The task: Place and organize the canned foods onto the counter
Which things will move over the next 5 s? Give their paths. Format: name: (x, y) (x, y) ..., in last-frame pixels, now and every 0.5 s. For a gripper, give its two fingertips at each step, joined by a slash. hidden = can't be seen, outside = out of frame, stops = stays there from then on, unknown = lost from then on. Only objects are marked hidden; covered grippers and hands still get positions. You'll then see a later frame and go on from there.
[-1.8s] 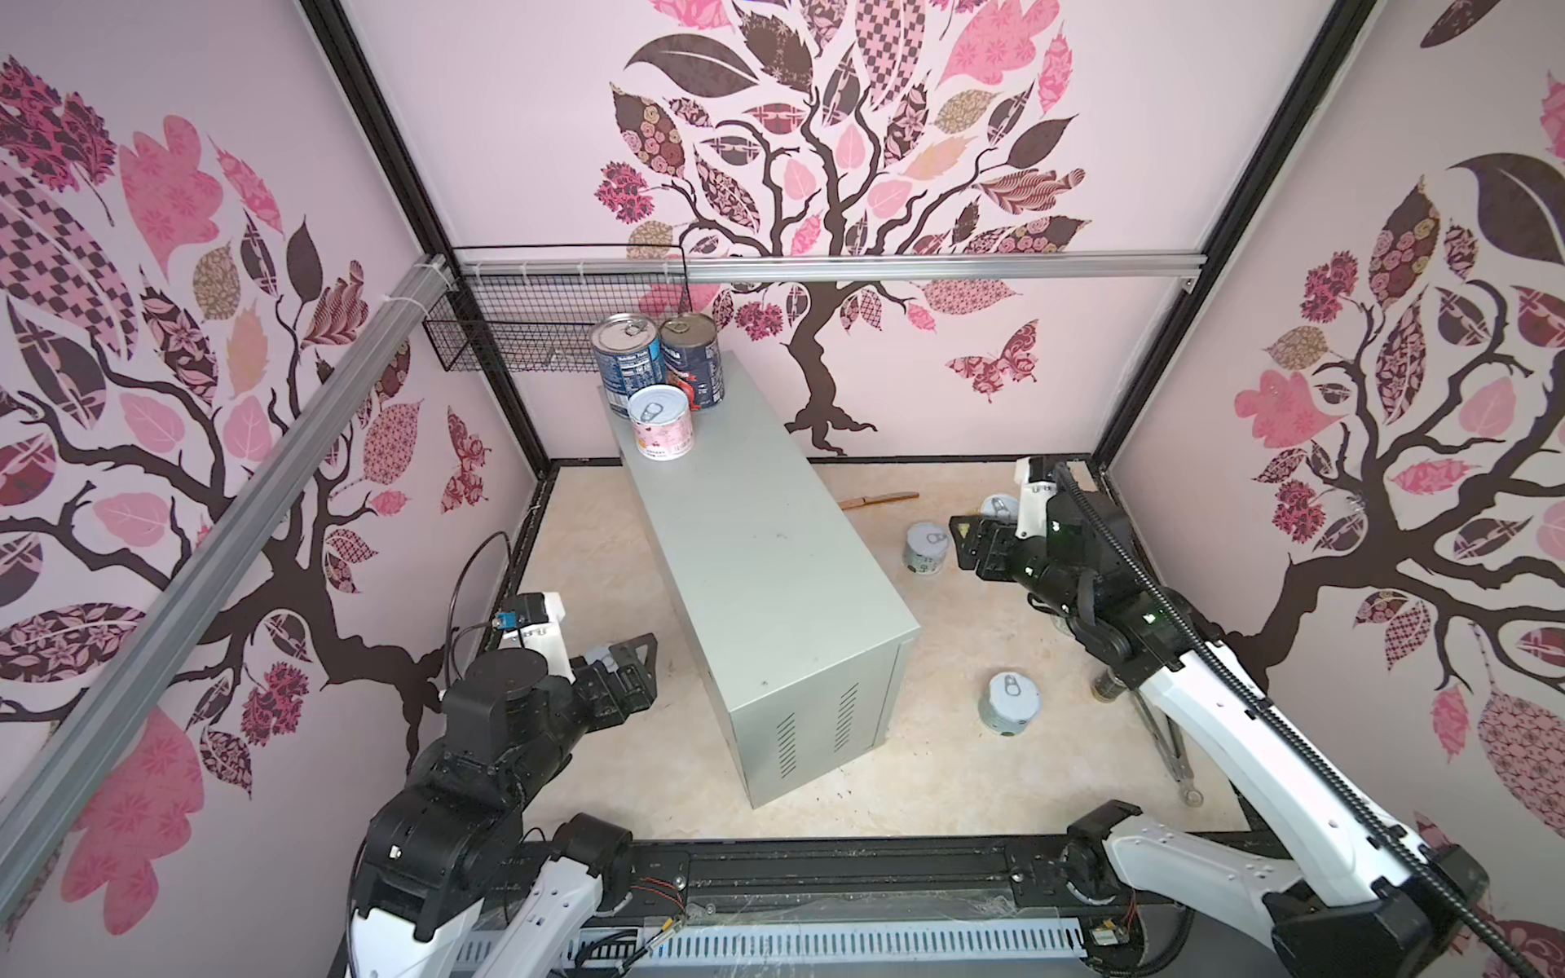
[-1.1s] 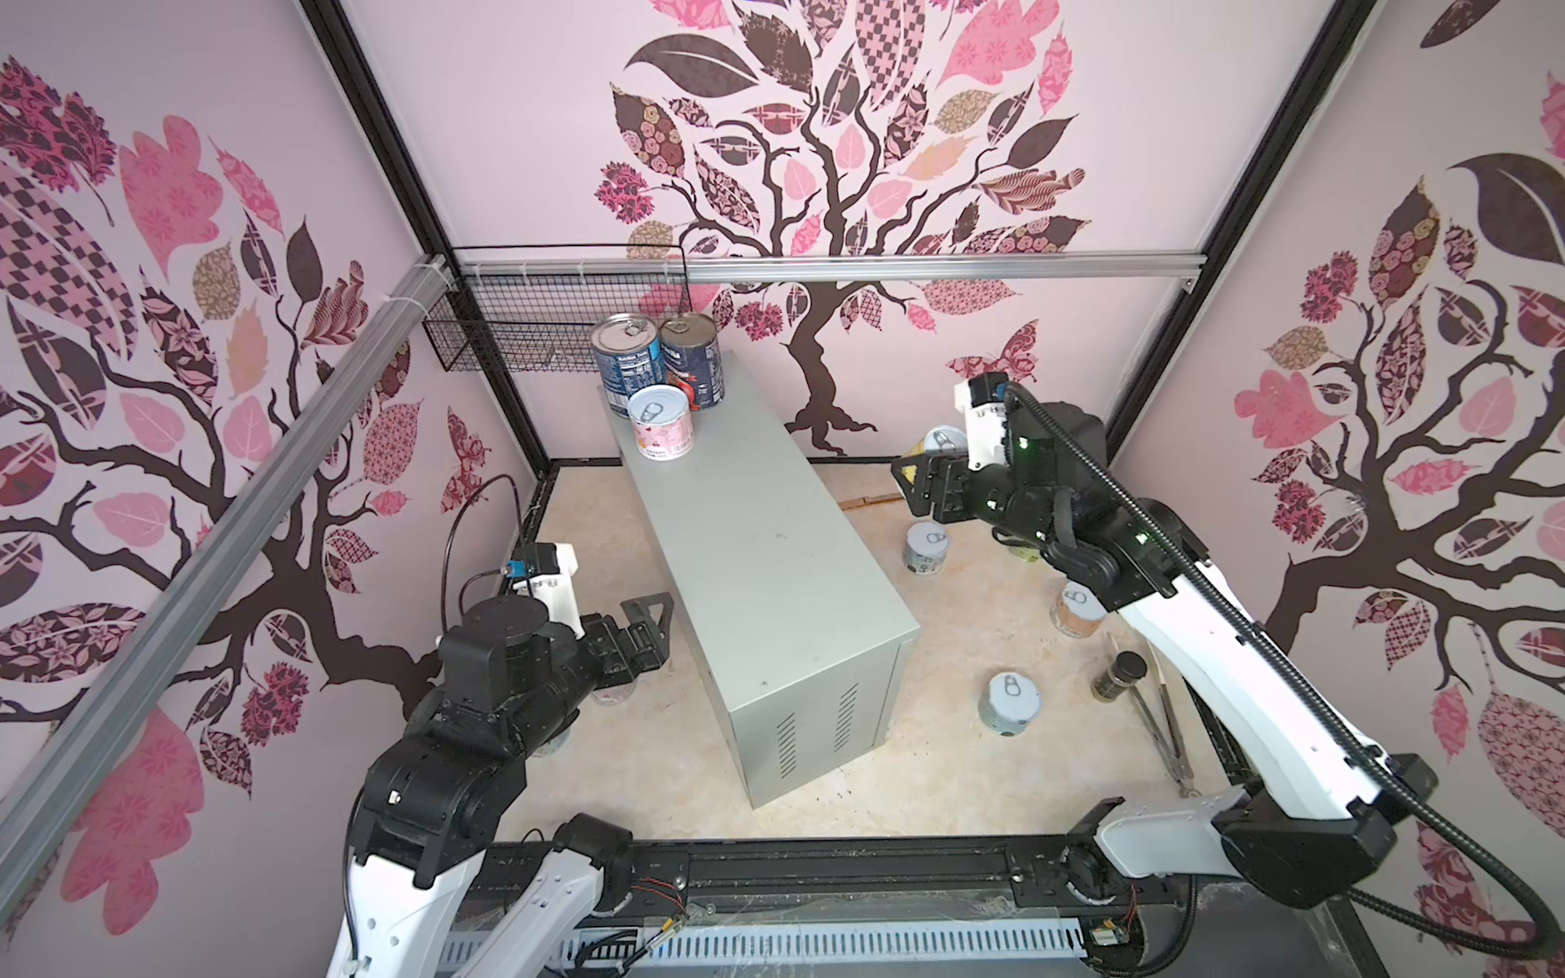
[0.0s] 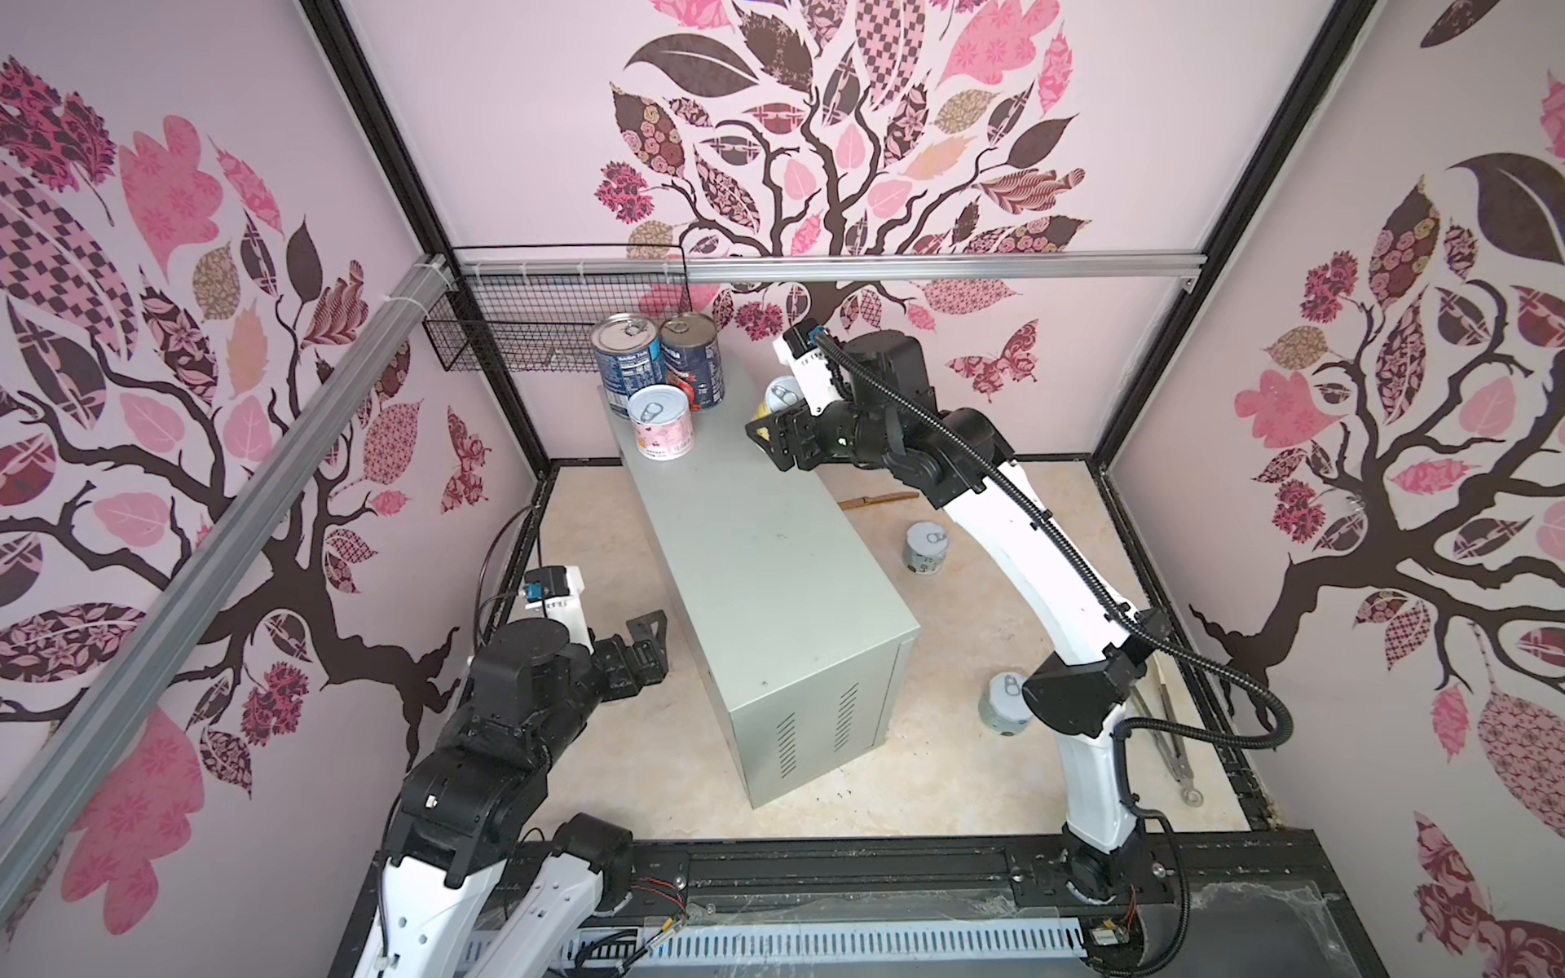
yellow can: (782, 413) (762, 413) (748, 411) (736, 421) (734, 423) (736, 425) (739, 428) (729, 423) (721, 413) stops
robot's right gripper: (750, 428)/(792, 402) (728, 432)/(768, 407) (713, 423)/(753, 399) (700, 434)/(746, 405) (698, 446)/(745, 410) (738, 456)/(781, 418) (761, 453)/(788, 432) (736, 441)/(760, 425) (727, 426)/(751, 412) (729, 434)/(765, 415) (806, 450)/(864, 424)

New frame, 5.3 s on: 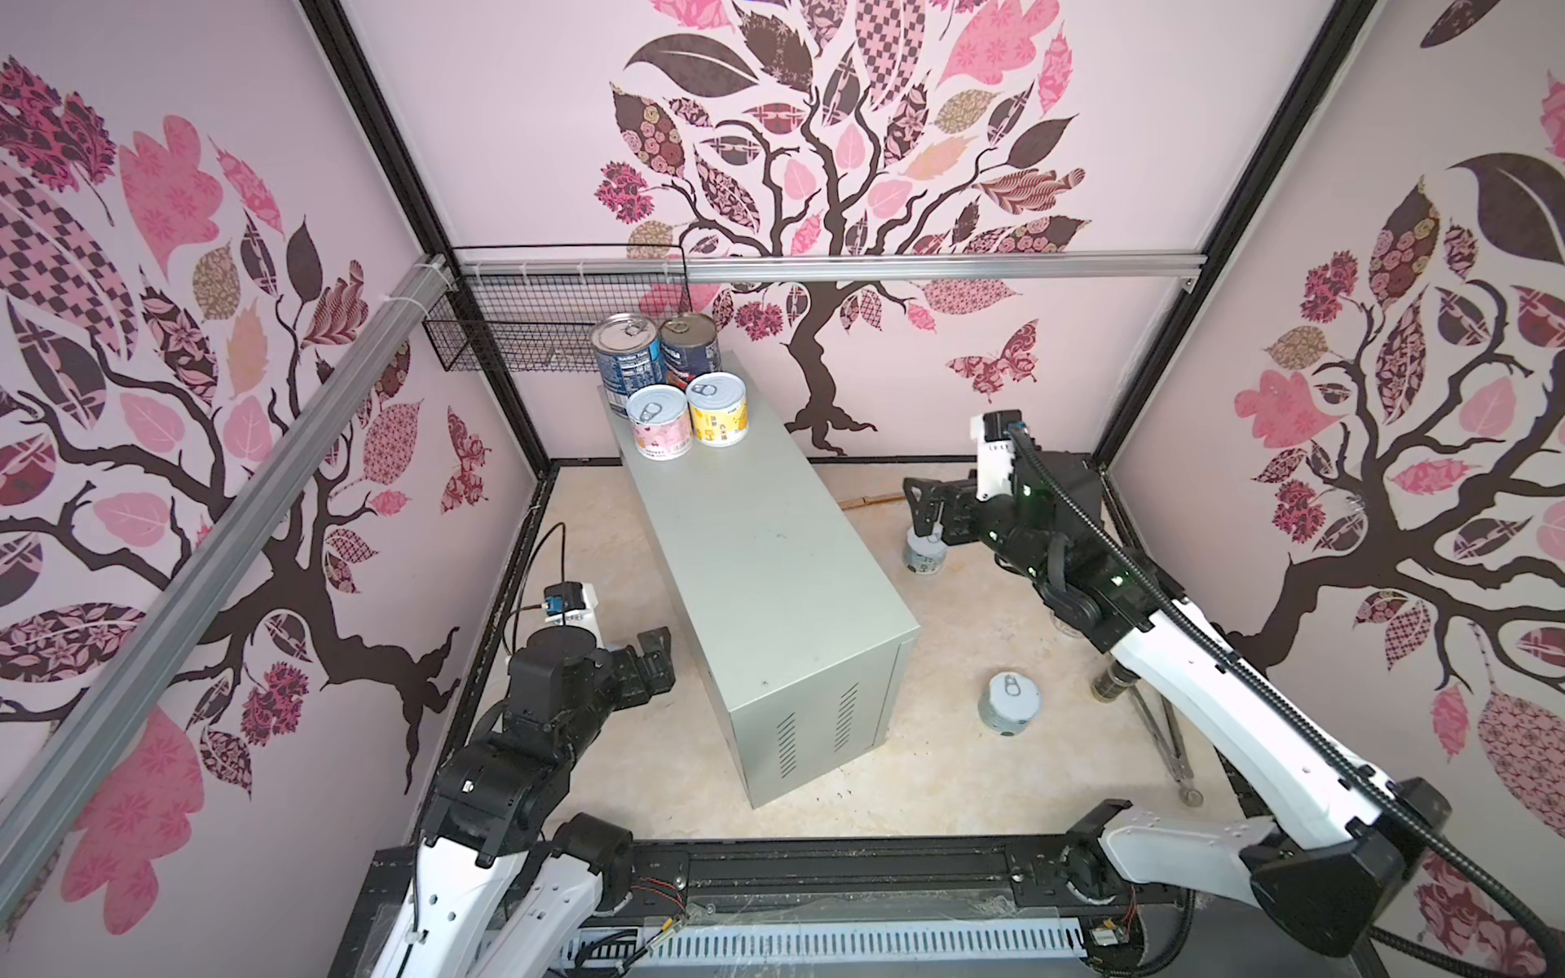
light blue can: (924, 548) (924, 548) (924, 548) (924, 548) hidden hidden hidden hidden (962, 507) (906, 489) (829, 469)
robot's right gripper: (902, 483)/(966, 473) (941, 531)/(999, 540) (908, 542)/(961, 550) (894, 528)/(945, 535) (891, 538)/(942, 542) (896, 543)/(937, 545) (903, 556)/(942, 557) (922, 527)/(966, 530) (934, 519)/(982, 520) (884, 485)/(938, 470) (794, 490)/(846, 458)

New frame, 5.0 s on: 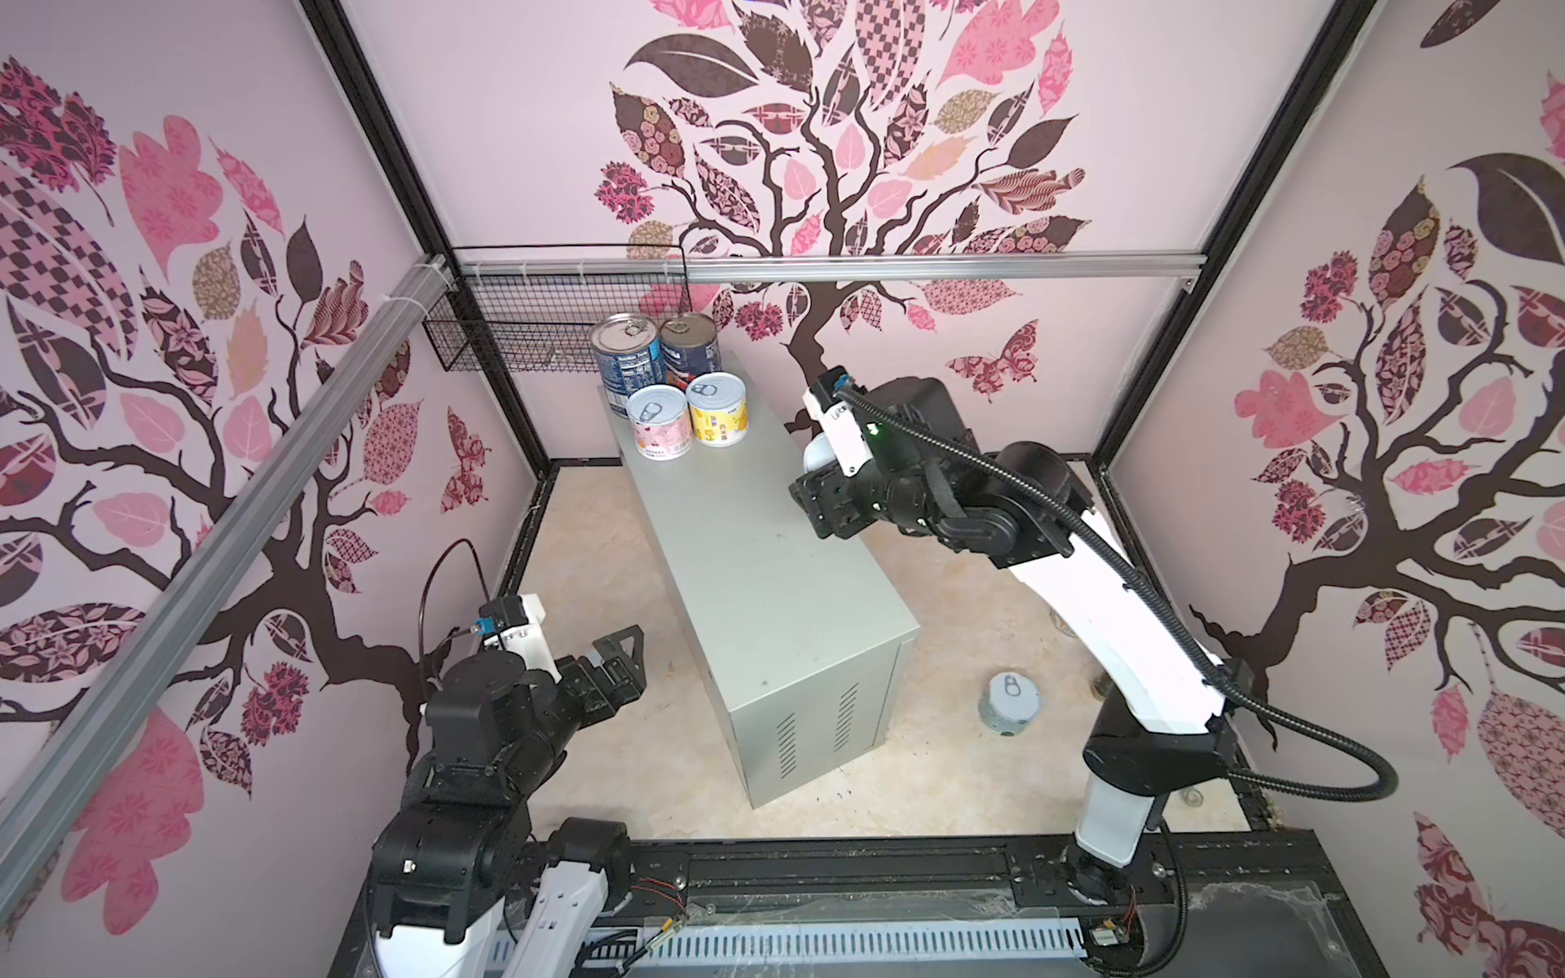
light blue can: (829, 469) (765, 506) (751, 504) (751, 506) (751, 506) (743, 502) (724, 493) (702, 479) (677, 463) stops
robot's left gripper: (576, 657)/(641, 632) (583, 657)/(648, 634) (594, 657)/(657, 636) (590, 652)/(654, 632) (595, 663)/(657, 640) (602, 659)/(662, 636) (613, 643)/(673, 621) (612, 639)/(676, 621) (611, 638)/(677, 622) (611, 638)/(677, 623) (599, 647)/(666, 630)
robot's right gripper: (794, 490)/(846, 458) (734, 533)/(780, 497) (706, 529)/(764, 482) (753, 536)/(813, 487) (803, 569)/(839, 530) (788, 544)/(815, 517) (740, 531)/(767, 505) (705, 505)/(733, 482) (685, 487)/(714, 466) (677, 485)/(710, 463) (717, 506)/(756, 478)

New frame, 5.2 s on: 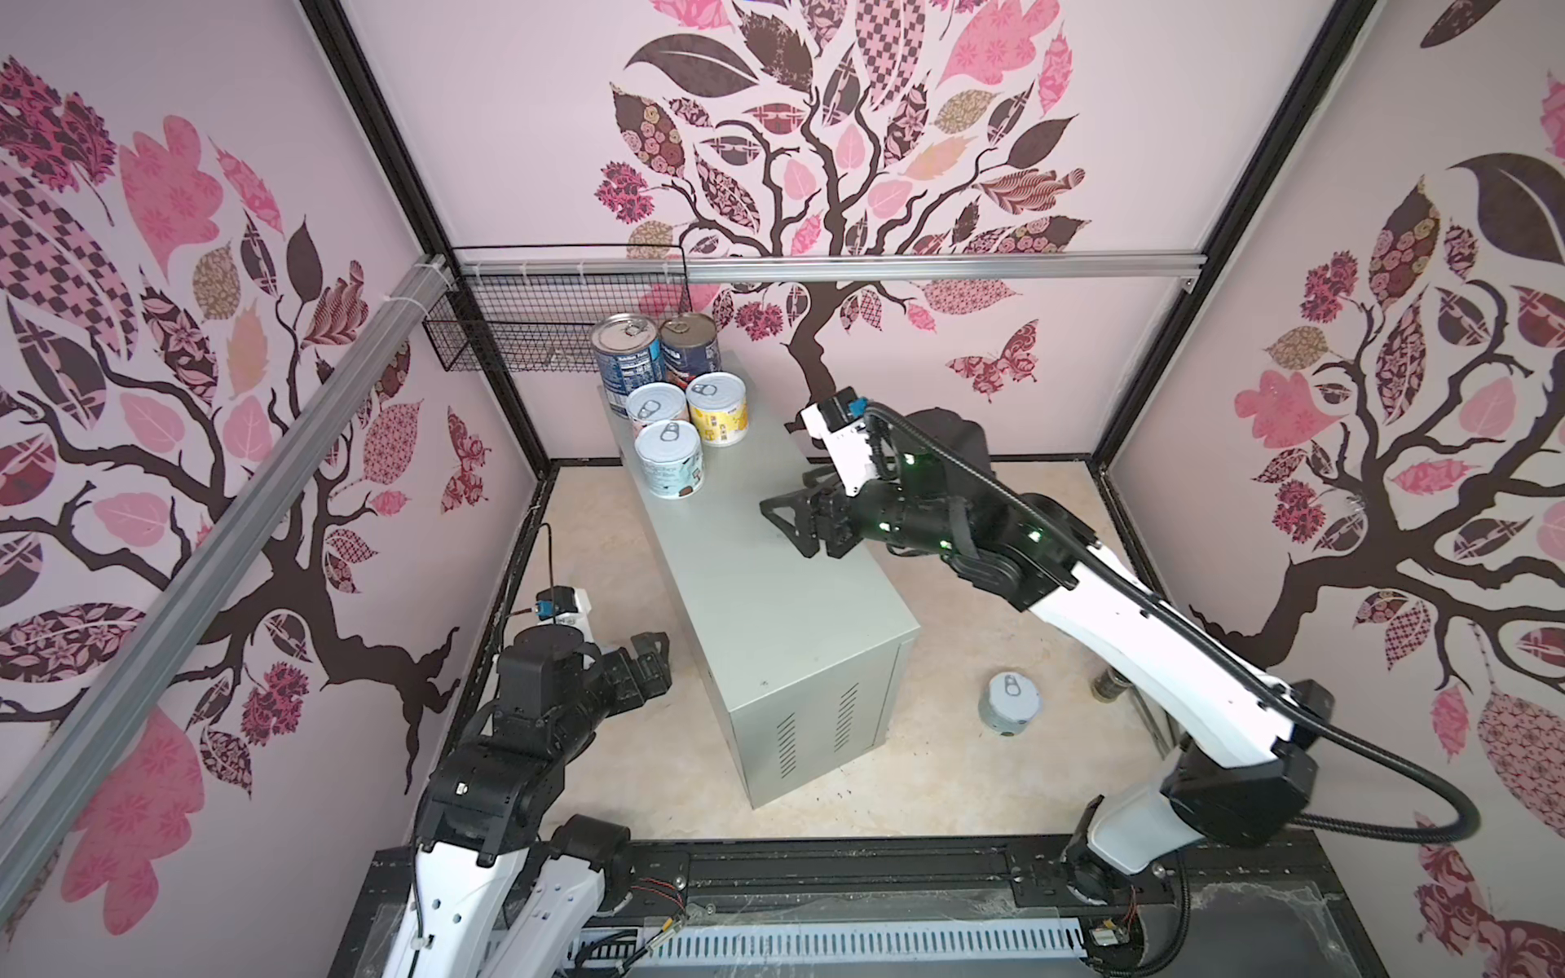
light blue can: (1008, 702) (1008, 702) (1008, 702) hidden hidden hidden hidden hidden hidden (971, 633) (964, 578)
robot's right gripper: (763, 505)/(804, 477) (923, 560)/(983, 545) (954, 646)/(1020, 651) (974, 683)/(1038, 707) (975, 666)/(1037, 693) (992, 668)/(1055, 699) (981, 692)/(1043, 720) (970, 692)/(1029, 718) (967, 693)/(1013, 710) (945, 673)/(992, 679) (936, 589)/(987, 588)

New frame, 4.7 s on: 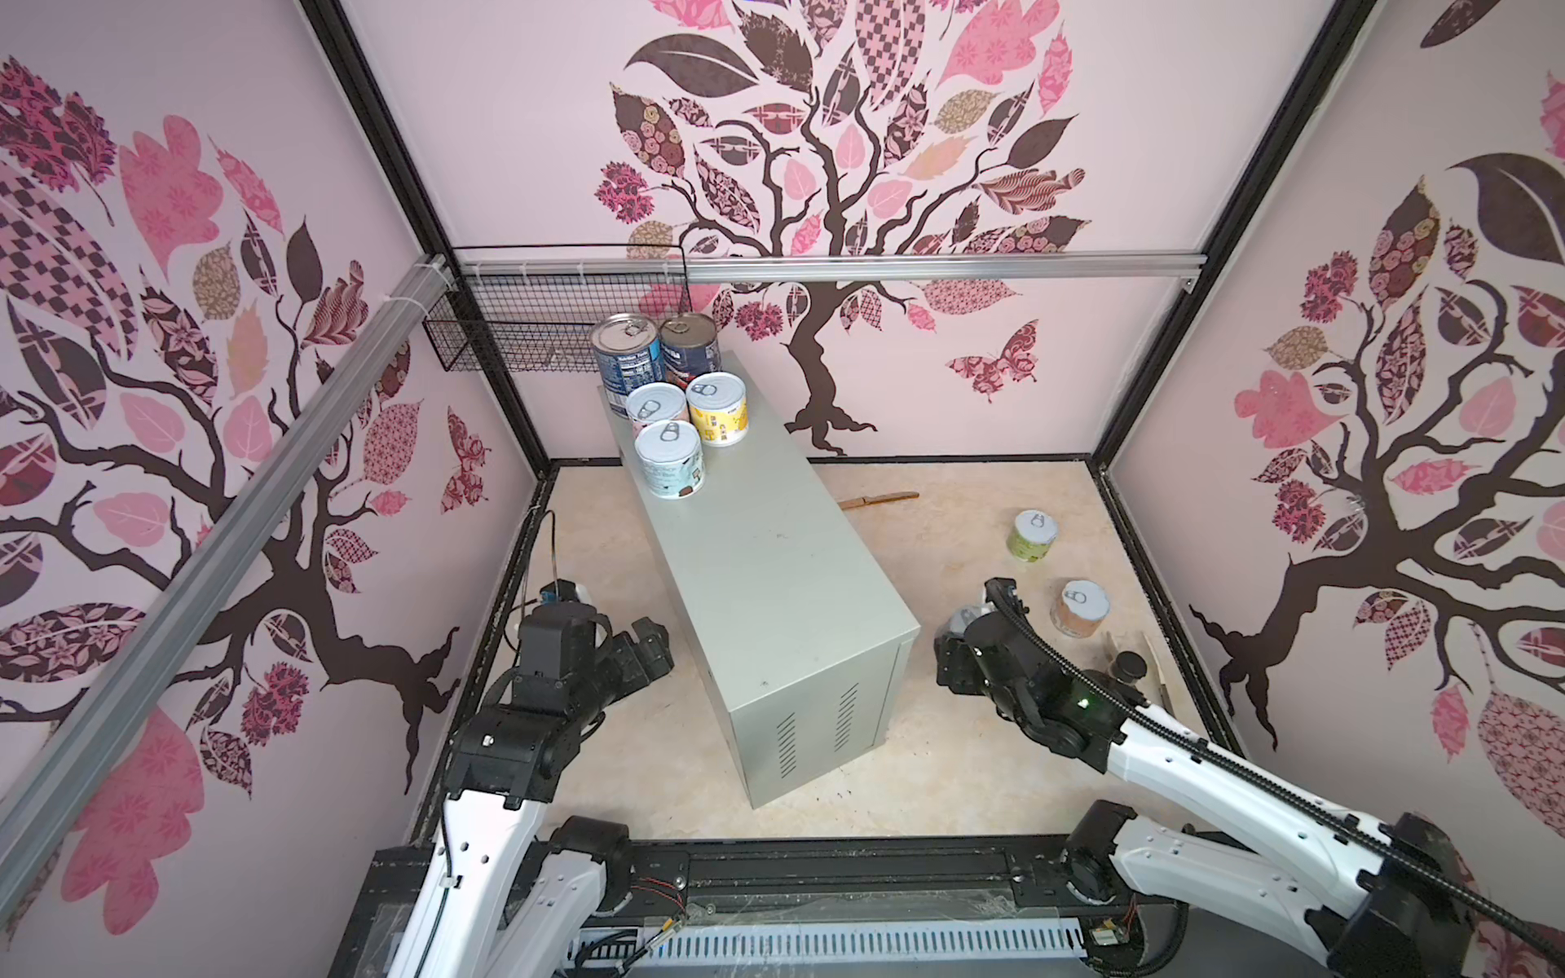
light blue can: (971, 633) (960, 541) (911, 474) (842, 442) (787, 439) (747, 445) stops
robot's right gripper: (938, 643)/(986, 645) (934, 555)/(987, 552) (883, 485)/(935, 469) (817, 471)/(861, 444) (768, 470)/(806, 438) (729, 470)/(763, 435) (719, 473)/(761, 428) (715, 477)/(748, 442) (711, 479)/(746, 442) (707, 482)/(750, 438) (736, 450)/(788, 403)

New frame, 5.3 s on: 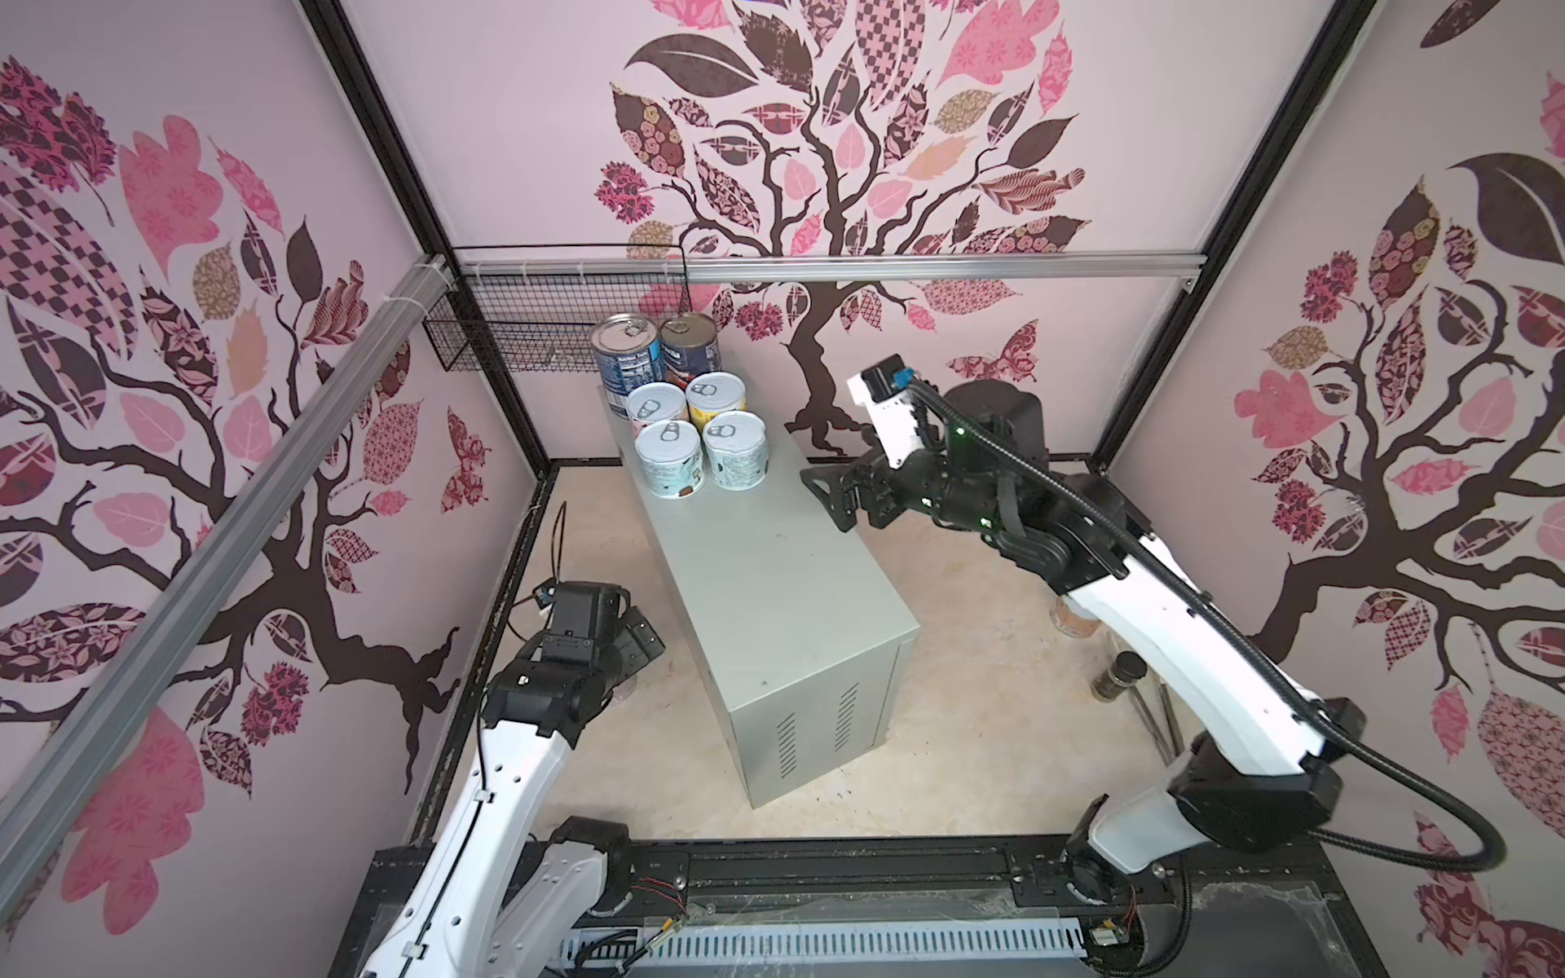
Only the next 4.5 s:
pink can: (609, 677) hidden hidden hidden hidden hidden hidden hidden hidden (594, 543)
robot's left gripper: (584, 670)/(644, 629) (571, 687)/(629, 640) (578, 701)/(630, 654) (583, 695)/(632, 648) (590, 701)/(631, 656) (584, 708)/(624, 666) (590, 705)/(624, 671) (585, 675)/(626, 643) (578, 614)/(629, 588) (564, 586)/(624, 568)
robot's right gripper: (801, 475)/(860, 433) (935, 543)/(998, 530) (967, 594)/(1026, 602) (961, 630)/(1005, 653) (942, 631)/(983, 653) (937, 631)/(977, 652) (935, 630)/(976, 649) (937, 627)/(978, 644) (932, 634)/(974, 645) (920, 643)/(961, 644)

